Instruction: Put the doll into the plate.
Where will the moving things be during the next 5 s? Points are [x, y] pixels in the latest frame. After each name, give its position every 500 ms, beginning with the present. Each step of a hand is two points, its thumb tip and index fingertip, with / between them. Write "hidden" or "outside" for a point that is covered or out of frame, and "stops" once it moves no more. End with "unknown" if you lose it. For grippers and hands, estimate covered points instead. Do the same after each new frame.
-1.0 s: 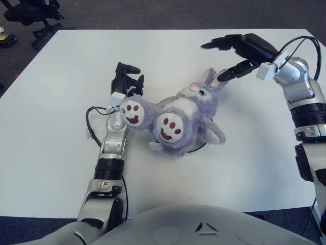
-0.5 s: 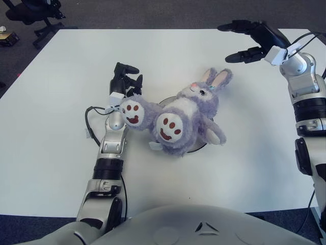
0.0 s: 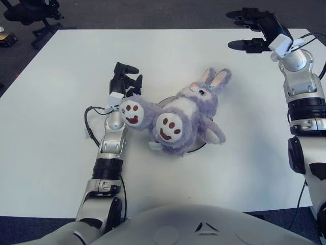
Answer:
left robot hand: [141, 75]/[139, 71] [140, 75]/[138, 72] [139, 76]/[137, 73] [136, 76]/[134, 73] [132, 76]/[131, 73] [130, 76]/[129, 73] [130, 76]/[129, 73] [129, 75]/[129, 72] [125, 74]/[127, 71] [123, 73]/[126, 71] [122, 73]/[125, 70]
right robot hand: [228, 45]/[226, 15] [230, 52]/[231, 30] [232, 61]/[236, 48] [232, 66]/[236, 59] [230, 70]/[231, 66] [233, 71]/[232, 69] [239, 71]/[237, 69] [245, 71]/[241, 69] stops

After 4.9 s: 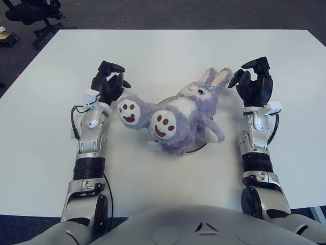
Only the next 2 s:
left robot hand: [122, 73]/[125, 70] [123, 71]/[126, 69] [124, 70]/[127, 67] [126, 67]/[130, 65] [129, 64]/[132, 62]

